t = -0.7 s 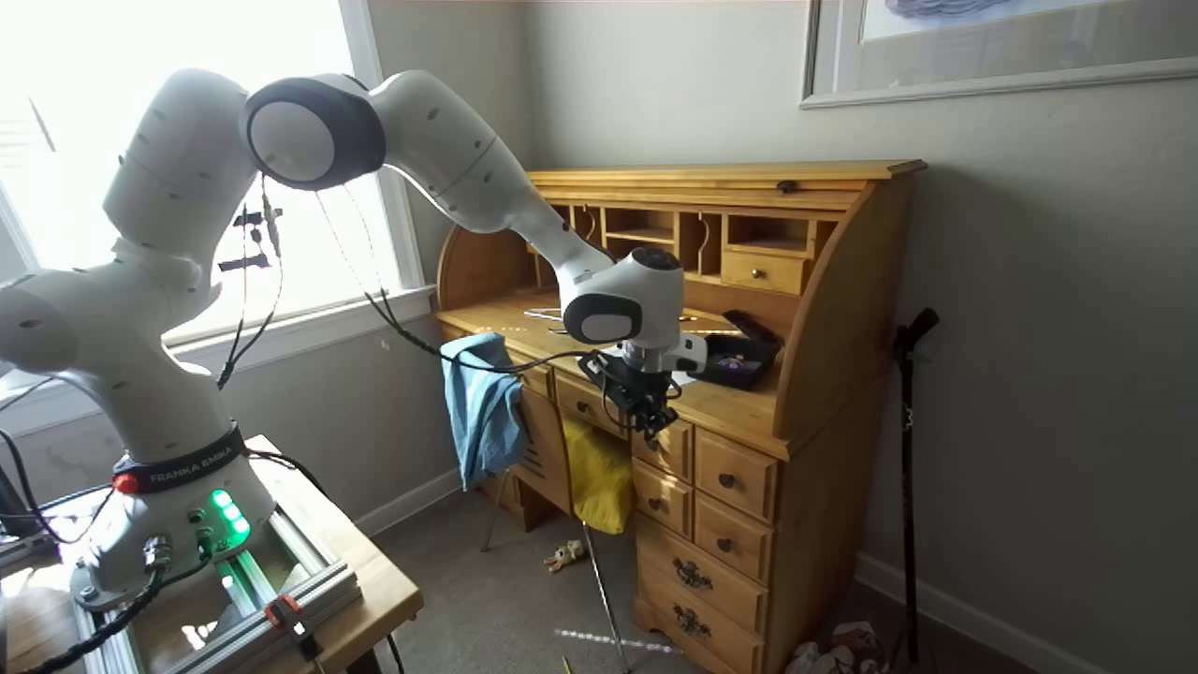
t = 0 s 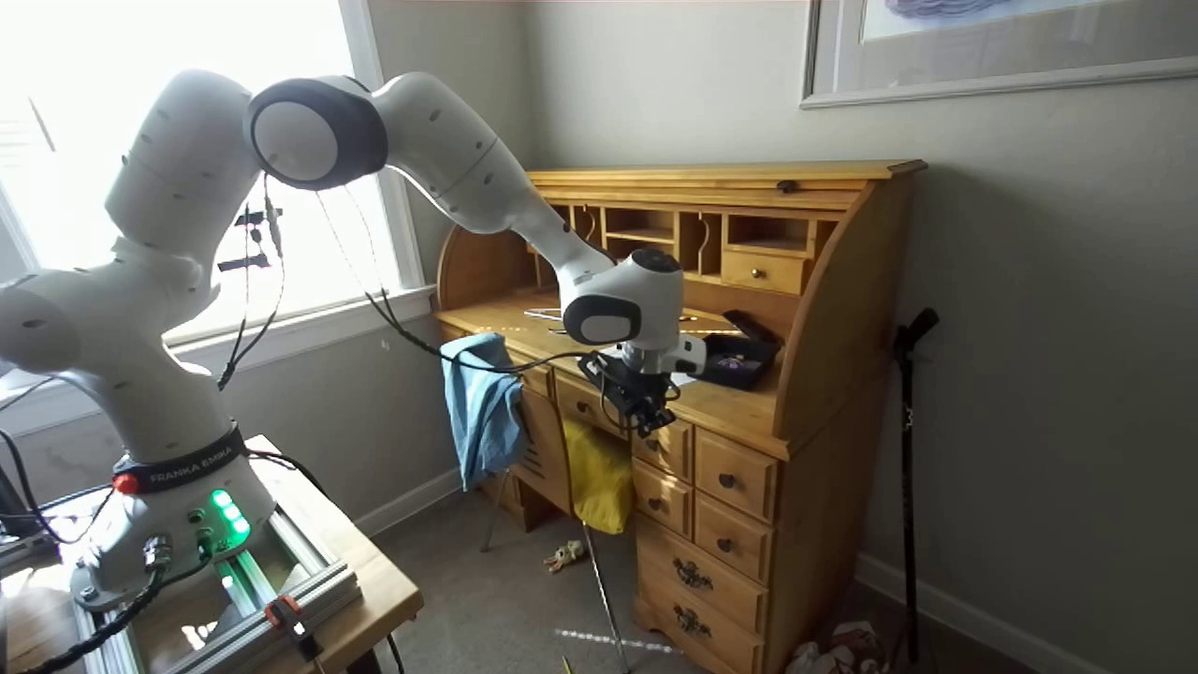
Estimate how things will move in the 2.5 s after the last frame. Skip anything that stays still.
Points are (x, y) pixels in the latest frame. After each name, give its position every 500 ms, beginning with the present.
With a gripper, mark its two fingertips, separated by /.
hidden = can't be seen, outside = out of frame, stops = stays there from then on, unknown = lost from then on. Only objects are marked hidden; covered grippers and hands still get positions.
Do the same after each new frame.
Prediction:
gripper: (648, 437)/(647, 436) (666, 396)/(666, 396) (665, 383)/(656, 377) (685, 441)/(658, 416) (690, 402)/(658, 377) (690, 392)/(658, 368)

